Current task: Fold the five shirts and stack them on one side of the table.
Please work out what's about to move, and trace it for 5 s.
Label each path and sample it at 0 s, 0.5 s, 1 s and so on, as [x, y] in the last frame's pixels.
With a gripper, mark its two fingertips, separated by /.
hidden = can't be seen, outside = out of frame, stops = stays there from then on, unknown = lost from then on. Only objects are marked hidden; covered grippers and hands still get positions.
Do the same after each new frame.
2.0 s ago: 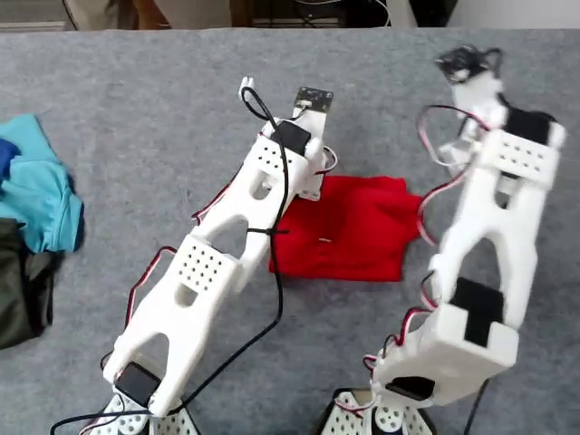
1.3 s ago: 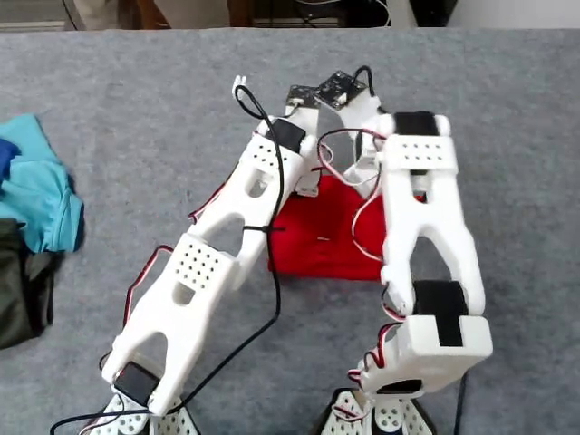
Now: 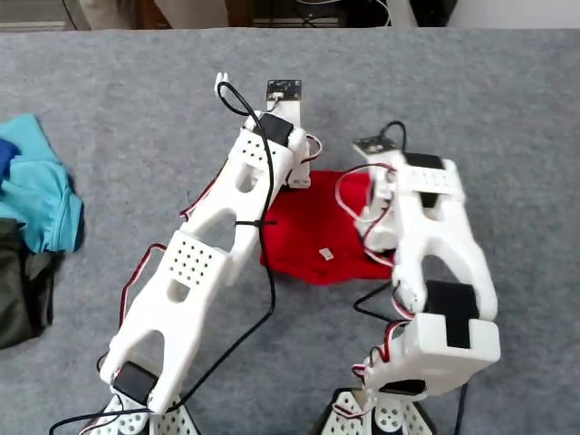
red shirt: [333, 226] [336, 231] [336, 235] stops
right gripper: [385, 254]/[393, 251] [401, 264]/[409, 261] [380, 234]/[388, 231] [388, 254]/[396, 251] [398, 267]/[406, 264] [389, 243]/[397, 241] [380, 274]/[388, 271] [378, 297]/[387, 294] [405, 214]/[413, 211] [399, 196]/[408, 194] [393, 195]/[408, 192]

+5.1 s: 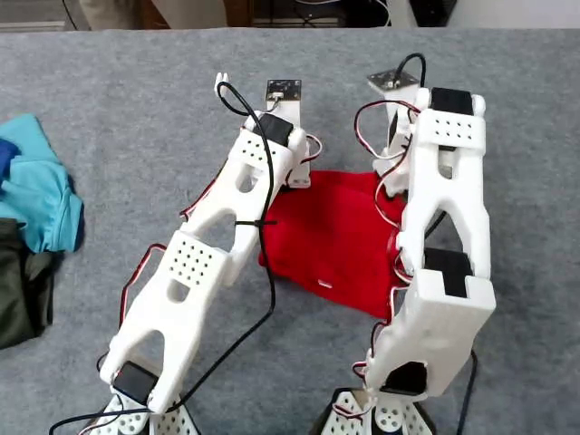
red shirt: [334, 237] [334, 237] [334, 237] [335, 233] [336, 222] [336, 222] [336, 221] [335, 219] [334, 216] stops
left gripper: [275, 183]/[282, 184] [275, 183]/[282, 184] [275, 183]/[282, 184] [275, 183]/[282, 184] [275, 183]/[282, 184] [271, 181]/[278, 182] [261, 166]/[268, 167] [260, 168]/[268, 169] [262, 174]/[269, 175] [263, 173]/[271, 174] [264, 164]/[272, 166]
right gripper: [391, 195]/[408, 191] [388, 211]/[405, 208] [389, 209]/[399, 207] [394, 192]/[402, 189] [394, 169]/[402, 167] [391, 165]/[413, 160] [410, 172]/[427, 168] [409, 190]/[422, 187] [402, 210]/[413, 208] [397, 231]/[406, 230] [393, 254]/[402, 253]

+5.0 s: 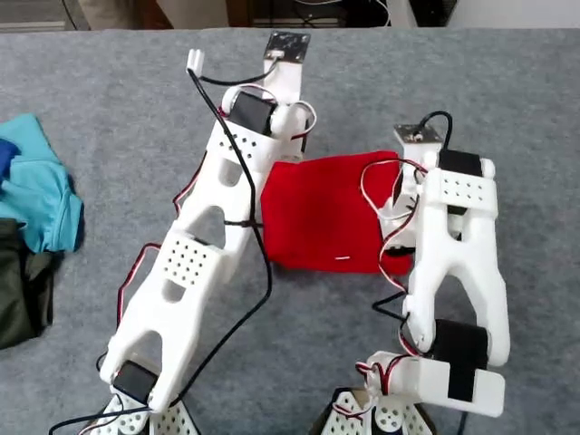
red shirt: [333, 214] [333, 214] [333, 214] [333, 214] [333, 214] [334, 213] [335, 212] [344, 195] [355, 184] stops
left gripper: [264, 164]/[272, 166] [237, 169]/[246, 171] [117, 206]/[126, 206] [92, 225]/[101, 224] [80, 231]/[88, 229] [72, 240]/[80, 238] [69, 243]/[77, 242] [69, 249]/[78, 247] [71, 259]/[80, 257] [72, 264]/[81, 262] [72, 264]/[81, 262]
right gripper: [393, 254]/[402, 253] [407, 258]/[416, 256] [409, 262]/[418, 260] [385, 258]/[394, 256] [373, 256]/[406, 249] [373, 253]/[409, 245] [379, 246]/[409, 238] [397, 217]/[422, 206] [413, 197]/[435, 187] [420, 202]/[445, 198] [417, 202]/[449, 213]

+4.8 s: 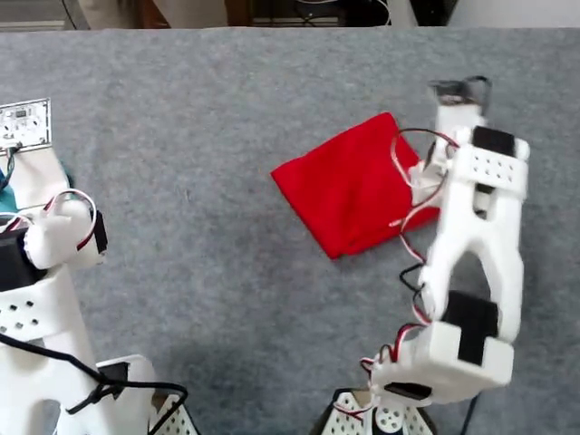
red shirt: [358, 183] [358, 183] [358, 183] [358, 183] [358, 182] [359, 180] [359, 179] [354, 181] [372, 185] [468, 232] [564, 279]
right gripper: [423, 208]/[451, 210] [407, 194]/[445, 217] [403, 181]/[461, 238] [405, 181]/[455, 239] [407, 182]/[442, 226] [407, 183]/[431, 209] [408, 183]/[419, 191] [399, 180]/[408, 187] [419, 185]/[428, 192] outside outside

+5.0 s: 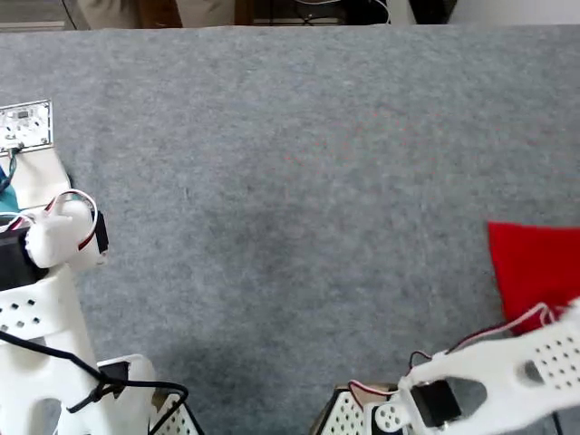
red shirt: [564, 279] [571, 325] [578, 371] [578, 381] stops
dark olive green shirt: hidden hidden hidden hidden hidden hidden [5, 283] [5, 283] [3, 287] [1, 293] [22, 281]
right gripper: outside outside outside outside outside outside [557, 207]/[569, 215] [465, 182]/[478, 186] [398, 174]/[425, 176] [390, 188]/[439, 190] [394, 197]/[456, 203]

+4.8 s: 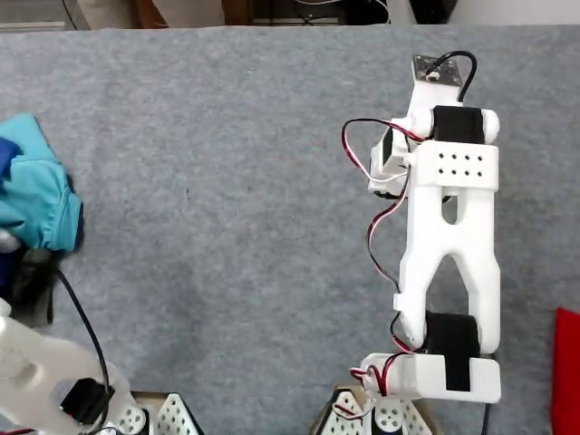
dark olive green shirt: [0, 297] [56, 255] [112, 214] [193, 227] [245, 283] [248, 289] [249, 278] [252, 266] [256, 254] [302, 243] [366, 241]
left gripper: outside outside outside [174, 221]/[184, 224] [216, 250]/[280, 256] [113, 274]/[178, 257] [81, 286]/[144, 263] [76, 294]/[137, 271] [70, 302]/[131, 278] [86, 298]/[150, 279] [118, 291]/[184, 279]
right gripper: [385, 196]/[447, 199] [408, 199]/[471, 209] [431, 203]/[495, 220] [450, 207]/[515, 230] [439, 216]/[502, 236] [329, 203]/[387, 195] [289, 188]/[334, 176] [274, 173]/[302, 165] [258, 159]/[270, 154] [355, 186]/[364, 188] [464, 232]/[472, 238]

